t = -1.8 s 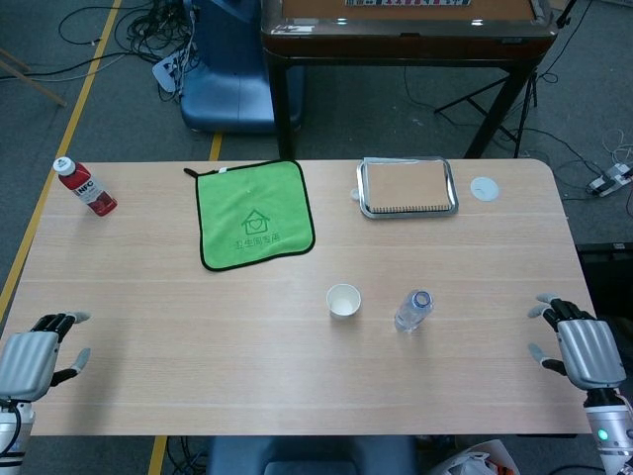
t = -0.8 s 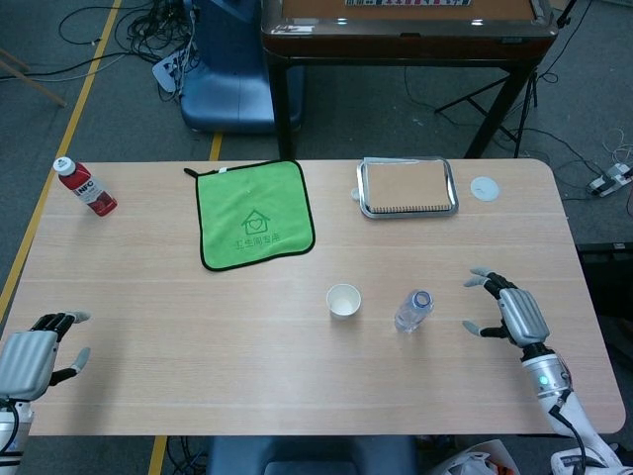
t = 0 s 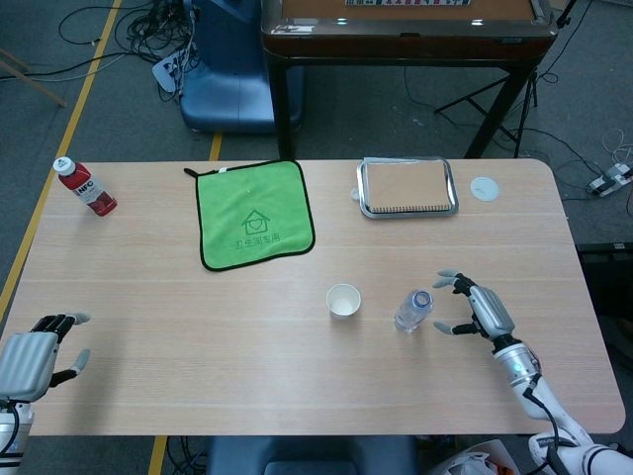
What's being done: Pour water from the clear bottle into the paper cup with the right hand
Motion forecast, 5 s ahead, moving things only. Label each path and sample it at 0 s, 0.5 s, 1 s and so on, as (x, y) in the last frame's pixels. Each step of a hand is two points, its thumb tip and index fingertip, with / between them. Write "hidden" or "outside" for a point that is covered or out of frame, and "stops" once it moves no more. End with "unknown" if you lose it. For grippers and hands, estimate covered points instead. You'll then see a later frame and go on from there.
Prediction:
clear plastic bottle: (413, 311) (413, 311) (413, 311) (413, 311) (413, 311) (414, 312) (416, 312) (419, 303) (419, 288) (418, 280) (409, 283)
right robot hand: (434, 324)/(438, 273) (414, 331)/(413, 281) (407, 332)/(404, 287) (403, 332)/(400, 293) (403, 332)/(400, 298) (402, 331)/(402, 300) (402, 328)/(404, 299) (407, 320)/(408, 289) (412, 307)/(409, 275) (419, 298)/(409, 268) (418, 298)/(405, 271)

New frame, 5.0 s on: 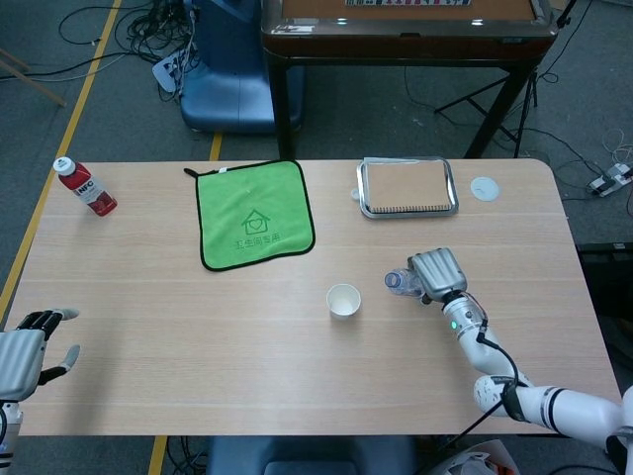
clear plastic bottle: (409, 283) (405, 283) (398, 280) (399, 281) (402, 283) (401, 284) (399, 283) (398, 283) (397, 289) (389, 292) (387, 292)
right robot hand: (418, 298)/(405, 271) (415, 296)/(401, 271) (407, 293)/(392, 270) (403, 295)/(388, 271) (399, 296)/(388, 272) (396, 297)/(386, 274) (392, 297)/(383, 275) (391, 297)/(382, 275) (394, 302)/(384, 278) (397, 306)/(382, 280) (395, 310)/(381, 279)

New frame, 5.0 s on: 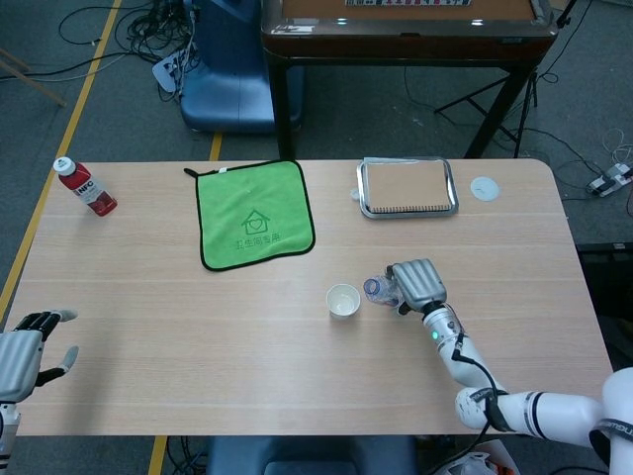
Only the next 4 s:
clear plastic bottle: (387, 292) (411, 298) (425, 302) stops
right robot hand: (395, 310)/(381, 279) (407, 316)/(402, 283) (412, 320)/(415, 287) (411, 320)/(415, 288) (411, 321)/(413, 286) (416, 322)/(414, 278) (430, 321)/(426, 273) (471, 327)/(465, 272) (507, 332)/(500, 274)

